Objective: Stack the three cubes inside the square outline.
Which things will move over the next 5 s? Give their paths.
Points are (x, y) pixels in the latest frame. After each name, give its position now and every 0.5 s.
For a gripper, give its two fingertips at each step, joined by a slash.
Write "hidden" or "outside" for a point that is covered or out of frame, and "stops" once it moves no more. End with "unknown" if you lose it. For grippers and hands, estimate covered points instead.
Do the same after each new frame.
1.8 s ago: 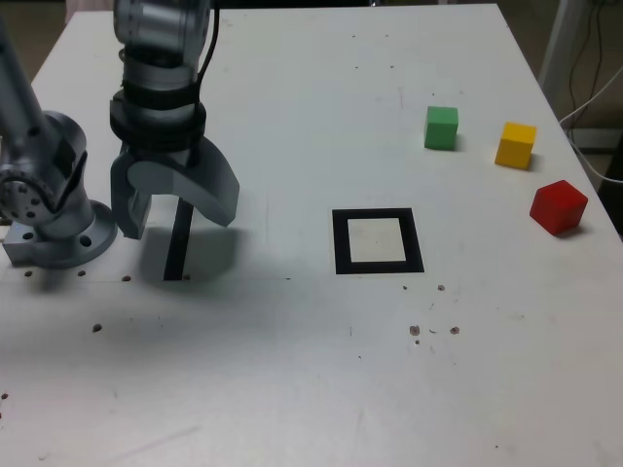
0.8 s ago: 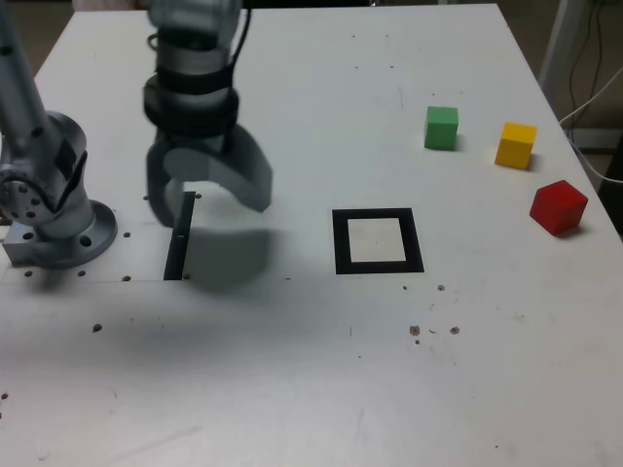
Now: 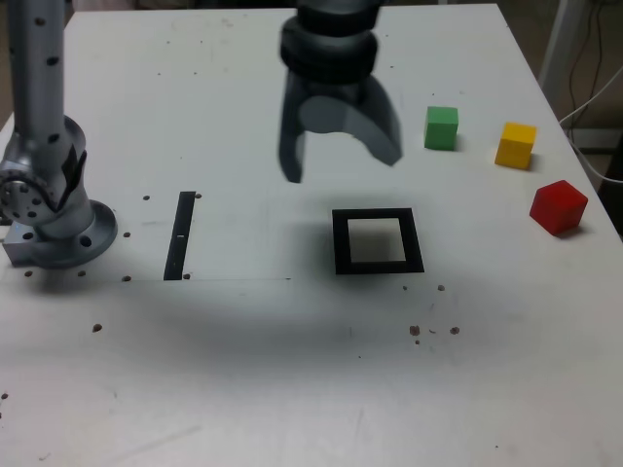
red cube: (559, 207) (559, 207) (559, 207) (559, 207) (559, 207) (559, 207) (559, 207) (559, 207) (558, 207) (553, 201) (536, 183)
gripper: (387, 182)/(300, 168) (479, 183)/(392, 168) (538, 182)/(450, 166) (609, 196)/(517, 178) (609, 203)/(520, 178) (603, 220)/(529, 173) (597, 232)/(528, 185) (572, 232)/(531, 204) (565, 225)/(540, 207) (565, 224)/(540, 206) (565, 197)/(537, 181)

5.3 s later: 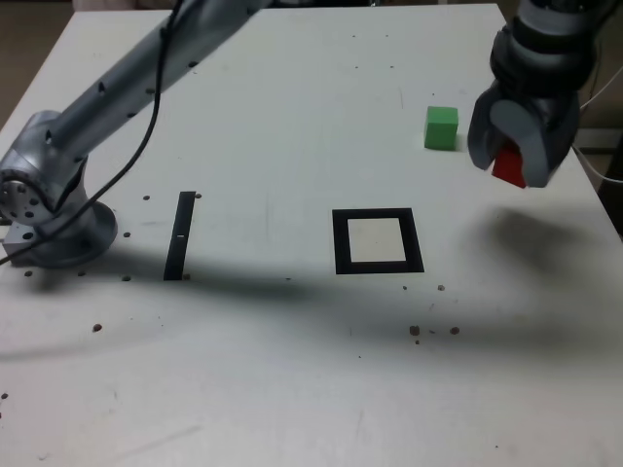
red cube: (516, 162) (462, 183) (409, 203) (386, 216) (382, 224) stops
gripper: (535, 180)/(505, 165) (458, 167)/(427, 157) (421, 218)/(389, 216) (397, 230)/(366, 228) (443, 236)/(360, 231) (437, 229)/(354, 224) (432, 179)/(350, 173) (482, 162)/(400, 147) (536, 153)/(454, 136) (569, 142)/(488, 128) (552, 162)/(482, 146)

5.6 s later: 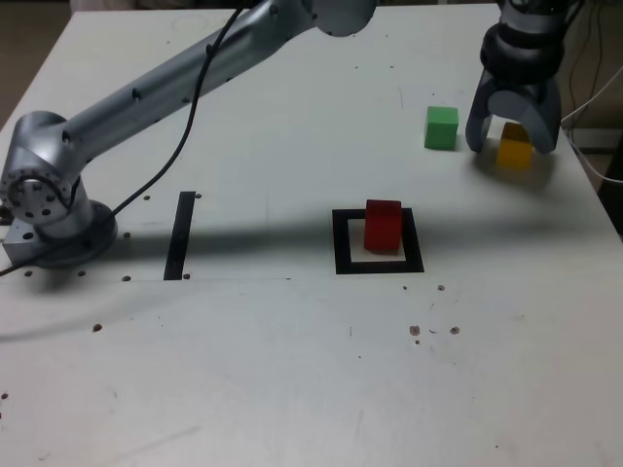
yellow cube: (516, 145) (508, 140) (500, 134) (473, 128) (420, 133) (392, 153) (386, 178) (382, 194) (382, 196) stops
gripper: (516, 150)/(493, 144) (512, 150)/(492, 145) (513, 154)/(493, 149) (499, 132)/(477, 127) (427, 133)/(402, 129) (397, 171)/(372, 168) (394, 191)/(370, 188) (395, 207)/(367, 203) (445, 219)/(357, 204) (438, 211)/(351, 198) (436, 155)/(354, 143)

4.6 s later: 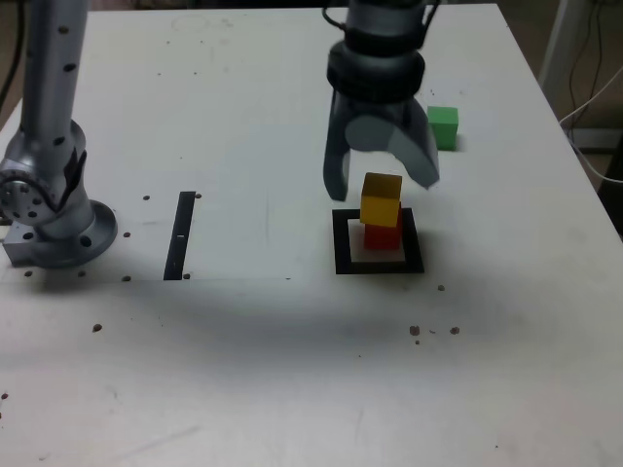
green cube: (441, 128) (441, 128) (441, 128) (441, 128) (441, 128) (439, 129) (435, 115) (400, 103) (369, 123) (368, 150) (376, 167)
gripper: (433, 199)/(345, 187) (444, 148)/(363, 135) (474, 142)/(400, 128) (473, 147)/(413, 134) (440, 144)/(423, 141) (438, 142)/(422, 139) (445, 130)/(427, 126) (413, 116)/(392, 111) (373, 142)/(351, 136) (375, 172)/(353, 166) (384, 185)/(361, 179)

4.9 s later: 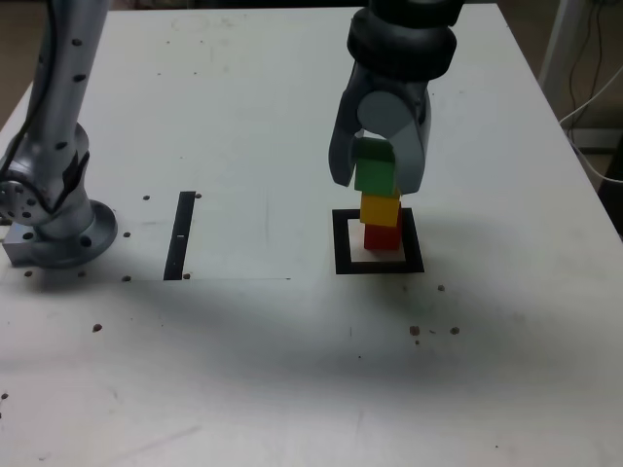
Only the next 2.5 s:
gripper: (382, 184)/(360, 178) (406, 193)/(366, 181) (449, 201)/(359, 174) (441, 179)/(349, 155) (384, 152)/(290, 130) (282, 172)/(191, 149)

